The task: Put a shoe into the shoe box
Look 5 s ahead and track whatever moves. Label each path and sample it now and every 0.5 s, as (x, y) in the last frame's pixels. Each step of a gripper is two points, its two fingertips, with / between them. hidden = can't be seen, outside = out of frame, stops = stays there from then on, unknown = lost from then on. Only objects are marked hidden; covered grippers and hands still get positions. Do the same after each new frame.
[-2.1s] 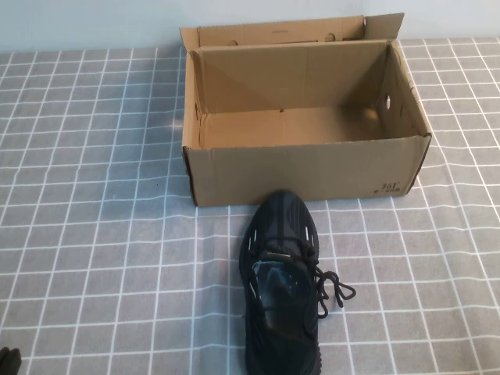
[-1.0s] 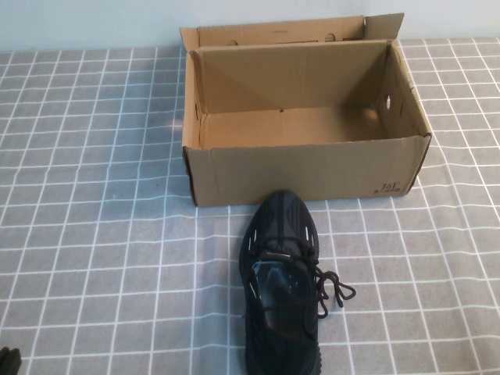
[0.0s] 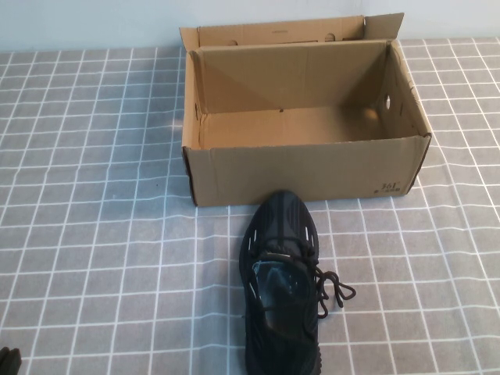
black sneaker: (282, 286) (282, 286) (282, 286) (282, 286) (282, 287) (295, 289) (340, 290) (352, 285) (353, 279) (358, 267) (359, 243)
robot's left gripper: (6, 358)/(6, 358) (6, 358)/(6, 358) (6, 358)/(6, 358) (6, 358)/(6, 358) (6, 358)/(6, 358) (6, 358)/(6, 358) (6, 358)/(6, 358) (6, 357)/(6, 357) outside (53, 275)/(53, 275) (162, 170)/(162, 170)
robot's right gripper: outside (471, 245)/(471, 245) (295, 267)/(301, 246) (282, 276)/(288, 243) (283, 269)/(286, 246) (294, 255)/(294, 255) (350, 224)/(350, 223) (349, 225)/(350, 224) (348, 226)/(349, 224) (356, 214)/(356, 212) (364, 162)/(364, 160)

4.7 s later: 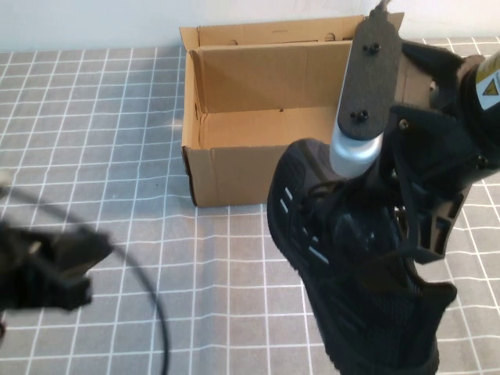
black sneaker: (359, 262) (359, 230) (358, 199) (331, 161) (311, 130) (319, 120) (309, 102) (312, 108) (318, 121) (315, 130) (302, 104)
robot's left gripper: (101, 240)/(101, 240) (184, 156)/(184, 156) (208, 125)/(211, 132) (283, 127)/(295, 144) (273, 101)/(289, 119) (284, 98)/(304, 117) (278, 95)/(317, 133) (287, 102)/(326, 133) (301, 109)/(308, 115) (290, 120)/(292, 122) (253, 61)/(255, 63)
robot's right gripper: (357, 195)/(357, 194) (371, 123)/(371, 122) (359, 115)/(360, 114) (331, 93)/(331, 92) (332, 64)/(332, 64) (333, 57)/(334, 57) (323, 34)/(324, 34) (320, 40)/(321, 39) (325, 52)/(326, 52) (330, 79)/(347, 69) (376, 29)/(385, 24)

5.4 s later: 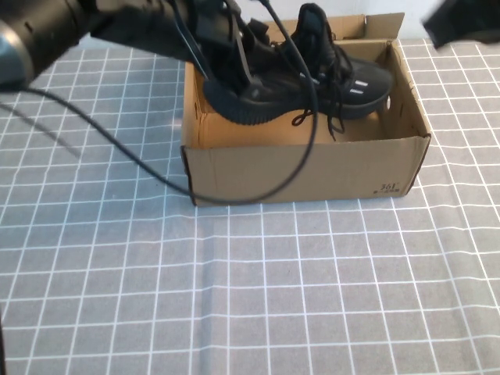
black sneaker: (297, 80) (294, 69) (293, 85) (296, 96) (296, 102) (296, 107) (295, 112) stops
robot's left gripper: (272, 52)/(273, 54) (258, 47)/(259, 49) (260, 75)/(260, 77) (264, 74)/(265, 75) (269, 81)/(270, 83) (260, 59)/(272, 79) (245, 42)/(261, 47) (240, 59)/(260, 65) (226, 73)/(245, 78) (229, 85)/(247, 90) (237, 87)/(241, 88)
robot's right gripper: (440, 34)/(442, 33) outside outside (489, 145)/(490, 144) (477, 153)/(478, 152) (474, 154)/(475, 153) (468, 158)/(470, 157) (468, 161)/(469, 160) (464, 192)/(465, 191) (459, 194)/(460, 193) (456, 189)/(457, 188)

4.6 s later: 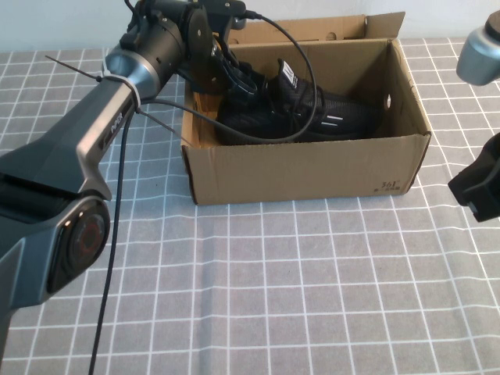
robot's left gripper: (229, 85)/(247, 90) (238, 87)/(239, 87) (250, 74)/(251, 74) (252, 72)/(254, 74) (234, 42)/(262, 55) (207, 3)/(208, 3) outside outside outside (53, 309)/(53, 309) (58, 321)/(58, 321)
robot's right gripper: (459, 194)/(460, 193) (455, 190)/(456, 189) (455, 190)/(456, 189) (455, 190)/(456, 189) (454, 190)/(455, 190) outside outside outside outside outside outside

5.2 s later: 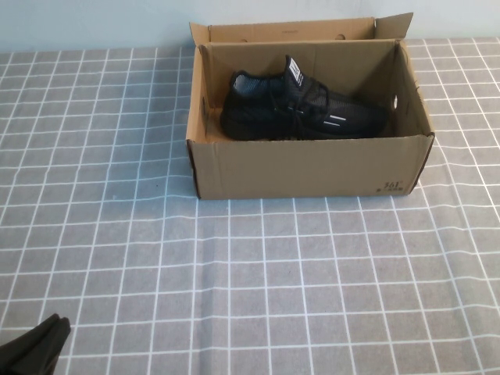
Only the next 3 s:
robot's left gripper: (59, 324)/(59, 324) (47, 320)/(48, 320) outside outside stops

